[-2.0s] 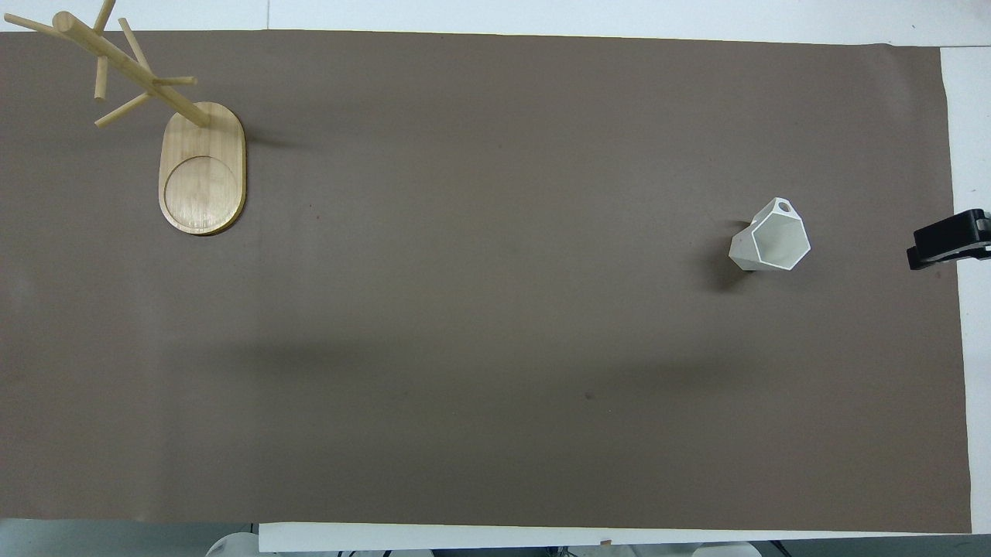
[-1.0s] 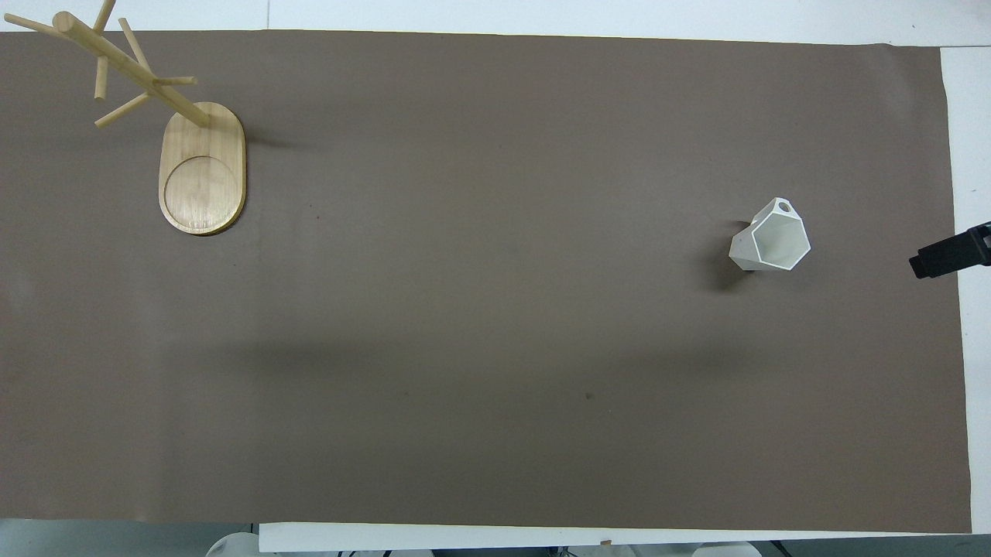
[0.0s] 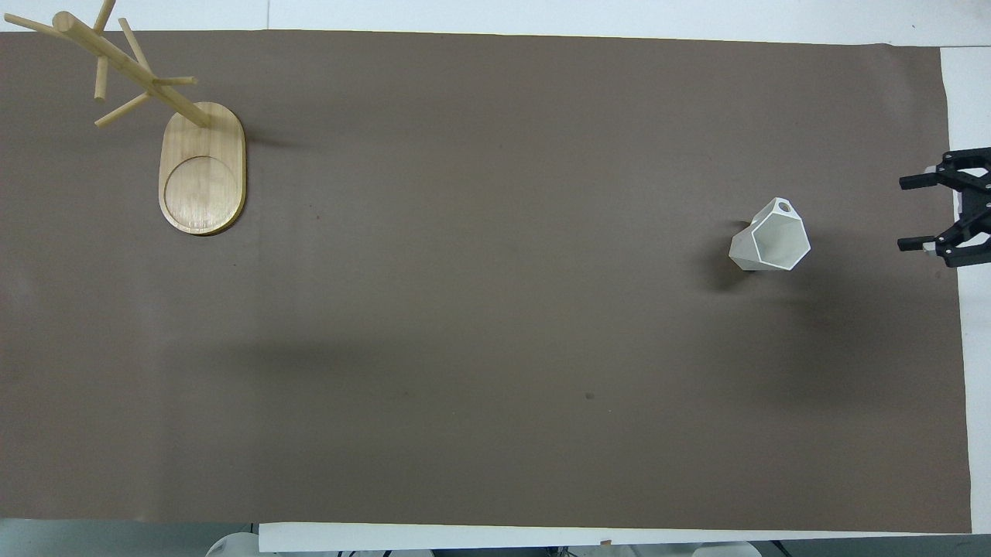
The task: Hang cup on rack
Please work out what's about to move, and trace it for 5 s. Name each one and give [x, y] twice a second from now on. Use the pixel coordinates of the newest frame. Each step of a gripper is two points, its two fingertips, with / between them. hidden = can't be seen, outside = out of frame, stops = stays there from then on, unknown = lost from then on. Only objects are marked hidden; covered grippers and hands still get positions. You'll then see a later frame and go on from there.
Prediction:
white faceted cup: [771, 237] [771, 237] [771, 237] [771, 237] [771, 237] [766, 238] [740, 232] [600, 181] [486, 176] [421, 192] [401, 193]
robot's left gripper: outside outside outside outside outside outside outside outside outside [243, 161]/[158, 183] [350, 175]/[273, 197]
robot's right gripper: [892, 186]/[892, 243] [826, 211]/[826, 267] [796, 222]/[794, 277] [777, 225]/[777, 279] [762, 223]/[762, 277] [748, 226]/[749, 280] [713, 219]/[716, 264] [583, 172]/[584, 220] [470, 168]/[467, 218] [413, 181]/[410, 233] [396, 182]/[393, 236]

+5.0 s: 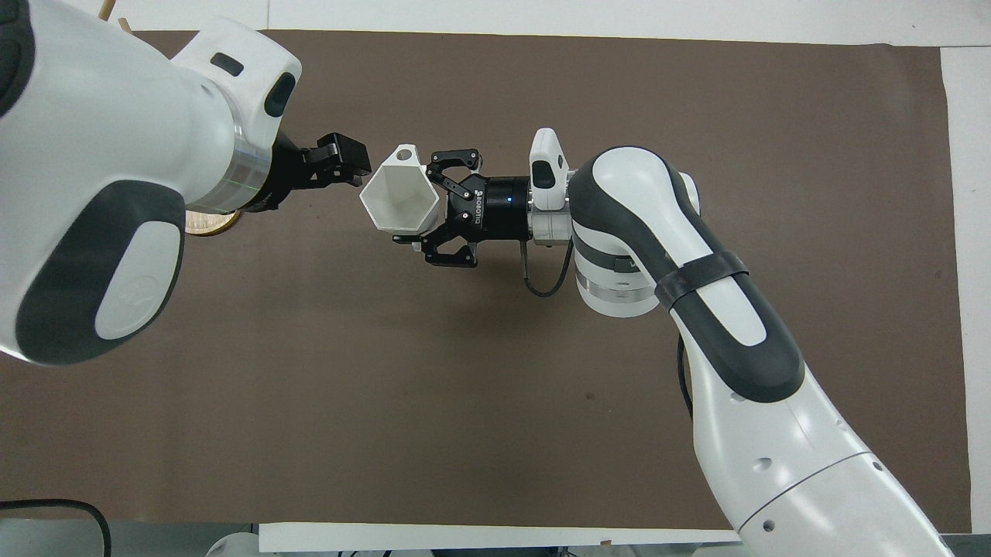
white faceted cup: [401, 193] [401, 190] [401, 189] [398, 186] [369, 154] [277, 119] [227, 99] [222, 102] [210, 109] [200, 108] [195, 109]
robot's left gripper: [348, 173]/[271, 196] [373, 194]/[302, 213] [382, 211]/[357, 221] [376, 209]/[371, 212] [363, 173]/[361, 174] [265, 146]/[263, 148] [229, 128]/[228, 129] [208, 122]/[206, 124] [196, 132]/[195, 134] [201, 122]/[184, 154] [119, 141]/[82, 192]
robot's right gripper: [397, 182]/[393, 235] [395, 179]/[391, 233] [394, 179]/[390, 233] [392, 175]/[387, 229] [429, 150]/[423, 218] [579, 153]/[584, 218] [755, 190]/[762, 248] [886, 178]/[865, 234] [950, 204]/[888, 230] outside/[926, 247] outside/[930, 254]

